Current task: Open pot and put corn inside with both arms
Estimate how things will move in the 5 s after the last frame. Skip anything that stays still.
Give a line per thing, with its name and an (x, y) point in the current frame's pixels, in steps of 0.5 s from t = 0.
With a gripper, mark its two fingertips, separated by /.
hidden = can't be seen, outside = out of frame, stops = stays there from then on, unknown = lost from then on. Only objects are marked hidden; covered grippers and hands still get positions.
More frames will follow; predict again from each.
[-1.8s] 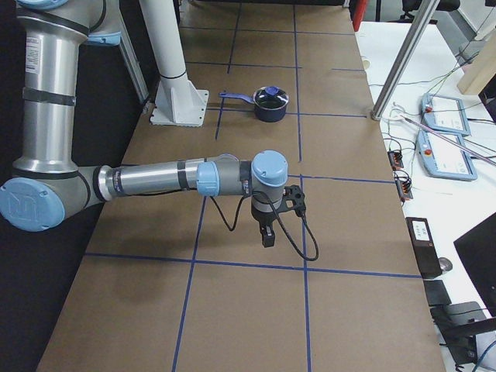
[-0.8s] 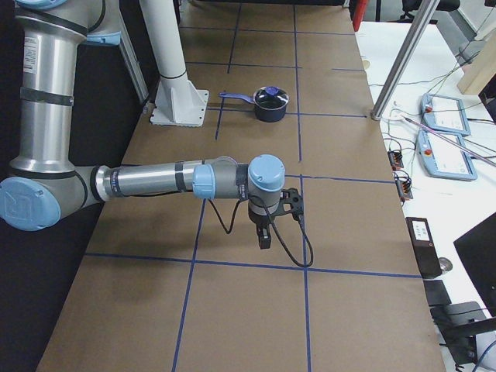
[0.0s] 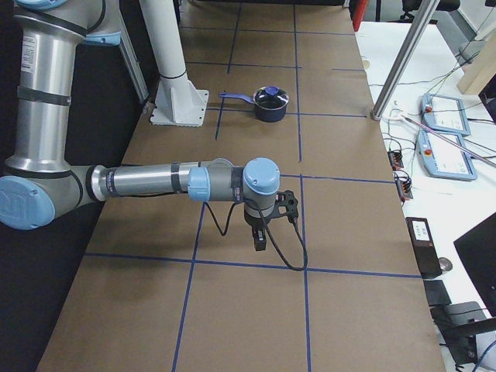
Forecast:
glass pot lid with blue knob: (271, 96) (271, 96) (271, 96) (271, 96) (271, 96) (271, 96) (272, 93) (272, 89) (273, 84) (272, 80) (270, 77)
robot's left gripper: outside outside/(276, 4) (277, 21)/(276, 27) (260, 55)/(259, 64) (260, 71)/(262, 82) (268, 83)/(270, 94) (271, 86)/(272, 98) (271, 89)/(273, 98) (273, 82)/(274, 89) (272, 59)/(272, 65) (271, 60)/(270, 67)

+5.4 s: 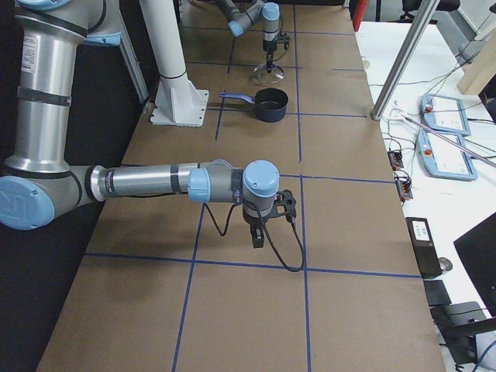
yellow corn cob: hidden hidden (246, 181) (246, 181) (246, 181) (249, 174) (257, 149) (265, 125) (271, 103) (274, 91) hidden
robot's left gripper: (270, 65)/(269, 71) (268, 63)/(267, 72) (271, 53)/(270, 62) (272, 40)/(271, 48) stops
robot's right gripper: (252, 216)/(256, 242) (252, 215)/(256, 241) (255, 200)/(257, 224) (260, 175)/(258, 195) (253, 173)/(251, 191) (248, 177)/(246, 193) (247, 175)/(247, 182) (265, 122)/(264, 129) (276, 90)/(273, 96) (275, 93)/(273, 99) (274, 93)/(270, 103)

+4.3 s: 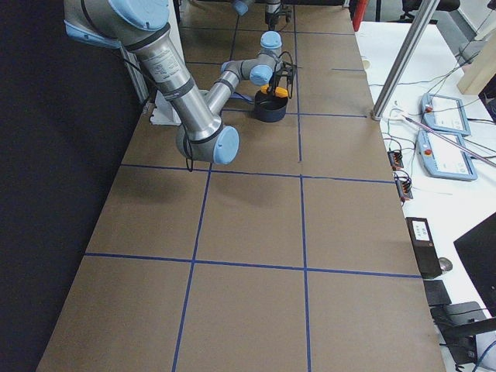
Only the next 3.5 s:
yellow corn cob: (274, 91) hidden hidden hidden hidden hidden (268, 107) (268, 107)
robot's left gripper: (271, 37)/(271, 46) (272, 37)/(271, 45) (272, 35)/(271, 43) (280, 18)/(277, 26) outside/(282, 3) outside outside outside
robot's right gripper: (276, 91)/(274, 97) (274, 95)/(272, 101) (273, 94)/(267, 108) (278, 132)/(275, 150) (281, 190)/(283, 212) (273, 225)/(279, 251) (272, 228)/(277, 254) (270, 230)/(275, 256)

